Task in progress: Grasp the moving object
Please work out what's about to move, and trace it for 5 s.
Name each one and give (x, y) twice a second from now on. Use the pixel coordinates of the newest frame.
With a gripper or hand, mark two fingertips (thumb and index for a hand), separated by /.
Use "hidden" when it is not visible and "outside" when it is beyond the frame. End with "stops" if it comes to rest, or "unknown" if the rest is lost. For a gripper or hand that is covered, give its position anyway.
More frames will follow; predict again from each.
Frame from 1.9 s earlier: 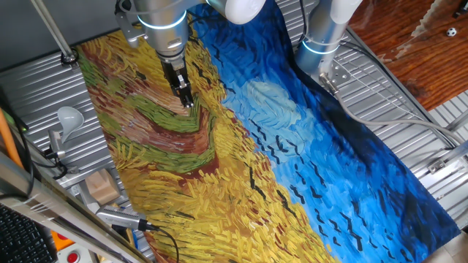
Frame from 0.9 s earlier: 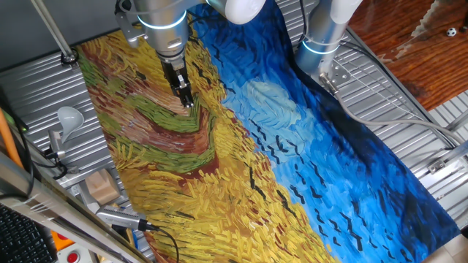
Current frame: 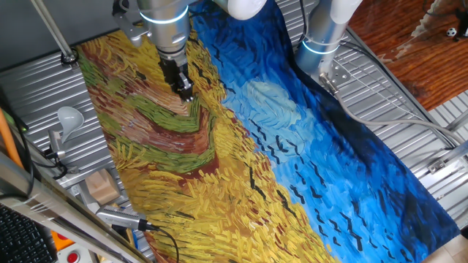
yellow toy turtle: hidden hidden hidden hidden hidden hidden hidden (260, 249) (187, 160) (183, 161) (178, 160)
human hand: outside outside outside outside outside outside outside (262, 237)/(278, 230) (189, 157)/(211, 164) (184, 179)/(208, 167) outside
gripper: (183, 102)/(173, 91) (171, 100)/(169, 100) (163, 104)/(163, 104) (160, 106)/(160, 106) (157, 108)/(157, 108) stops

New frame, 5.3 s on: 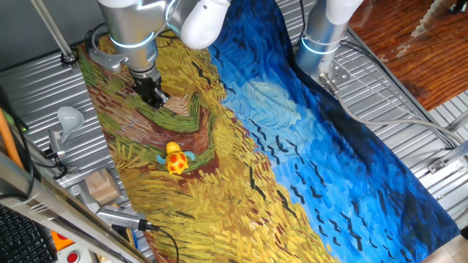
yellow toy turtle: (175, 159) (179, 158) (177, 158) (176, 157) (175, 155) (174, 153) (173, 152) stops
gripper: (155, 111)/(155, 111) (158, 120)/(158, 120) (161, 127)/(161, 127) (162, 129)/(161, 129) (170, 139)/(162, 137) (178, 138)/(155, 139) (181, 134)/(151, 140) (179, 135)/(154, 140) (176, 135)/(151, 138) (179, 137)/(155, 140) (179, 139)/(157, 142)

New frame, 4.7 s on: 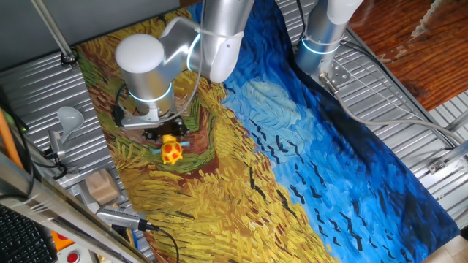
yellow toy turtle: (171, 150) (170, 150) (169, 148) (169, 145) (167, 145) (164, 136) (161, 122) (161, 113) (163, 114) stops
gripper: (179, 138)/(155, 141) (178, 141)/(159, 142) (174, 144)/(162, 144) (176, 138)/(163, 137) (175, 138)/(164, 136) (172, 129)/(160, 126) (166, 110)/(155, 109) (168, 108)/(156, 107) (170, 109)/(159, 108) (171, 109)/(158, 108) (171, 107)/(154, 106)

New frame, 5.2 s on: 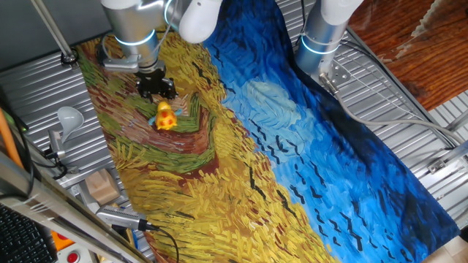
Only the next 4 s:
yellow toy turtle: (165, 117) (166, 116) (166, 116) (166, 115) (166, 114) (168, 112) (170, 110) (169, 108) (167, 107)
gripper: (169, 104)/(153, 103) (170, 103)/(153, 102) (170, 108)/(156, 106) (164, 108)/(162, 107) (165, 112)/(165, 112) (157, 123)/(157, 123) (158, 122)/(158, 122) (162, 128)/(162, 128) (170, 141)/(170, 141)

